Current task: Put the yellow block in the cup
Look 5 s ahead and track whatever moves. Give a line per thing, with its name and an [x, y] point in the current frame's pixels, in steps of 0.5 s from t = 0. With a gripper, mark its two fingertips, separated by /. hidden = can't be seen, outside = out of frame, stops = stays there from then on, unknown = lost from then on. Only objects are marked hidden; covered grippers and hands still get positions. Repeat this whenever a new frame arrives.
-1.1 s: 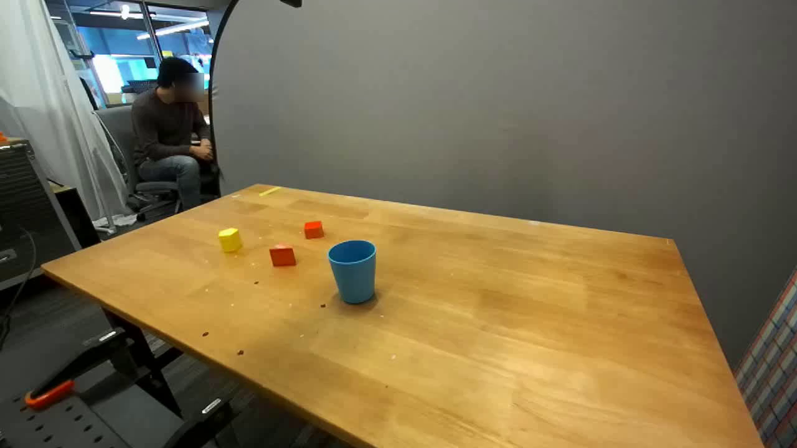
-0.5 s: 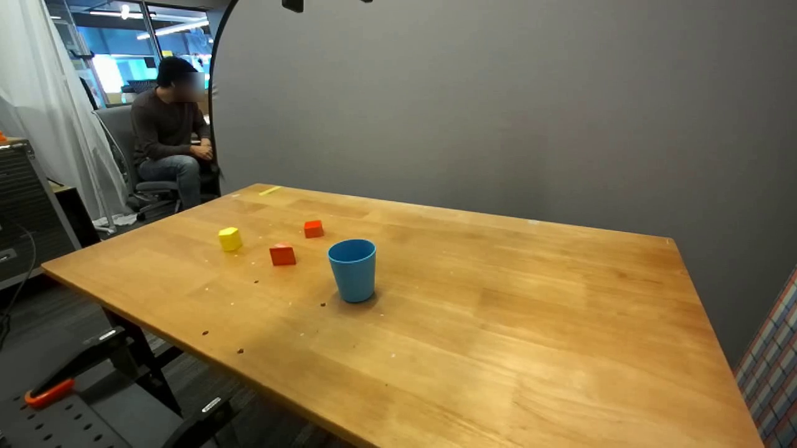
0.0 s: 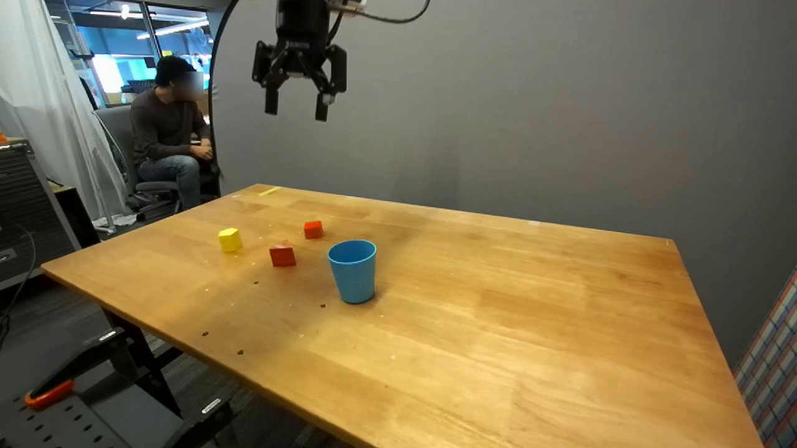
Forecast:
yellow block: [230, 240] [230, 240] [230, 240] [230, 240] [230, 240] [232, 239] [254, 221] [317, 175] [365, 174] [362, 200] [349, 221]
gripper: [320, 121]/[274, 116] [288, 189]/[247, 181] [259, 228]/[217, 220] [242, 243]/[198, 241] [248, 243]/[205, 246] [245, 246]/[213, 249] [263, 231]/[245, 235] [330, 176]/[312, 181] [393, 180]/[372, 184] [366, 215]/[349, 210] [355, 240]/[341, 233]

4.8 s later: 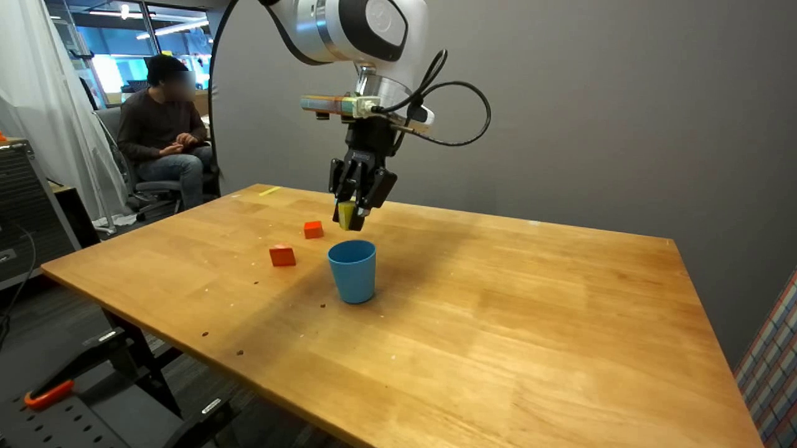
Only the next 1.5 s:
yellow block: [347, 215] [351, 229] [354, 236] hidden
gripper: [354, 231]/[340, 225] [360, 248]/[347, 240] [355, 256]/[344, 247] [369, 233]/[342, 218]

